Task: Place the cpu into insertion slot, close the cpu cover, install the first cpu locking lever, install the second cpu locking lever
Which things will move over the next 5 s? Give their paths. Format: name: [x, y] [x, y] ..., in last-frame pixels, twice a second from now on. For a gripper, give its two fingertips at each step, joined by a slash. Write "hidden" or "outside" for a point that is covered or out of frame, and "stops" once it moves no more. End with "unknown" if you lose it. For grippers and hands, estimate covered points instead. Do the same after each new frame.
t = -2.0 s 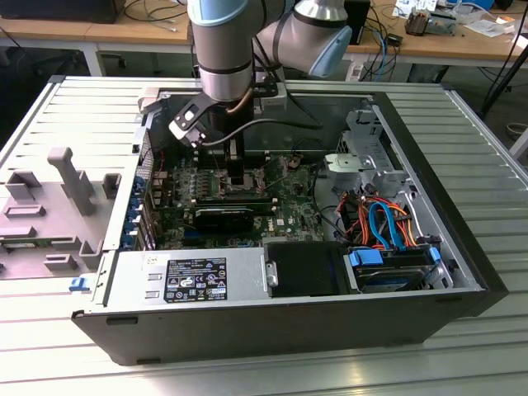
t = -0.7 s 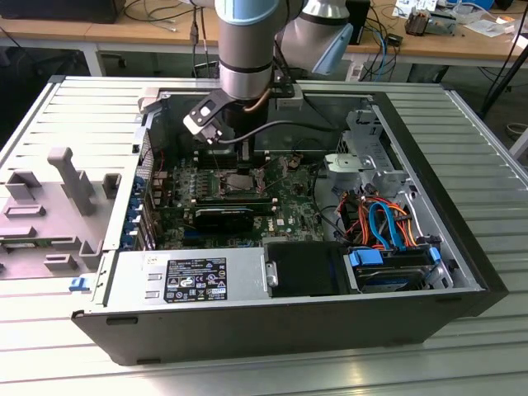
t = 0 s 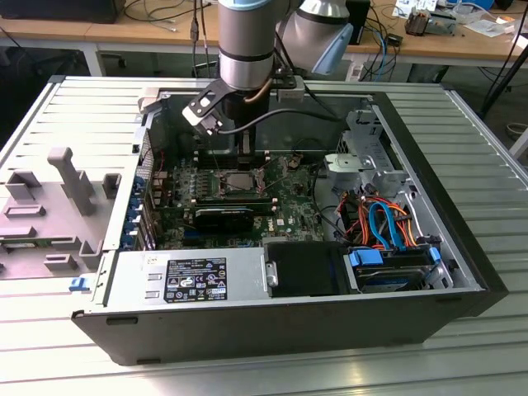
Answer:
gripper: [244, 170]/[244, 170] [244, 168]/[244, 168] [244, 168]/[244, 168] [244, 168]/[244, 168] [246, 170]/[246, 170] [252, 170]/[252, 169] [259, 168]/[259, 167] [265, 165]/[265, 164] [272, 162]/[272, 162] [281, 161]/[281, 160] [290, 160]/[290, 160]

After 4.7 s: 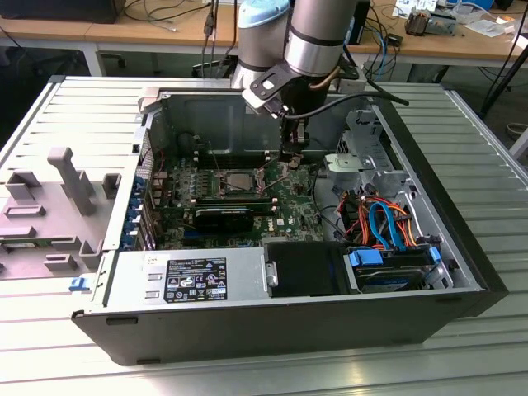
metal CPU socket cover: [271, 173] [271, 173] [271, 173] [271, 173] [271, 173] [271, 173] [268, 172] [265, 172] [262, 171] [259, 170] [253, 170]
gripper: [285, 160]/[285, 160] [293, 160]/[293, 160] [298, 161]/[298, 161] [299, 165]/[299, 165] [298, 169]/[298, 168] [296, 167]/[296, 167] [290, 168]/[290, 168] [281, 169]/[281, 169] [274, 169]/[274, 169] [265, 170]/[265, 169] [258, 170]/[258, 170]

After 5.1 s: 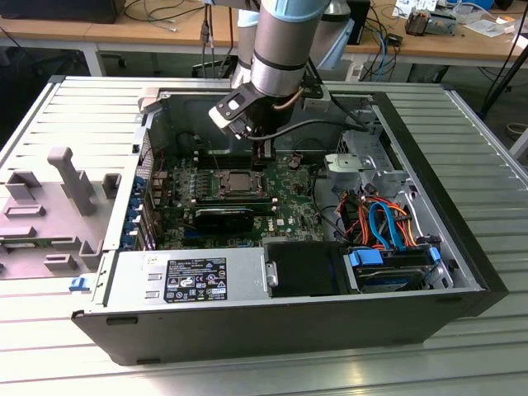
metal CPU socket cover: [252, 170] [247, 172] [244, 174] [242, 177] [241, 180] stops
gripper: [257, 170]/[257, 170] [250, 171]/[250, 170] [244, 174]/[244, 173] [236, 178]/[236, 177] [229, 179]/[229, 179] [226, 180]/[226, 180] [223, 181]/[223, 181] [223, 182]/[223, 181] [223, 181]/[223, 181] [227, 179]/[227, 179] [233, 177]/[233, 176]

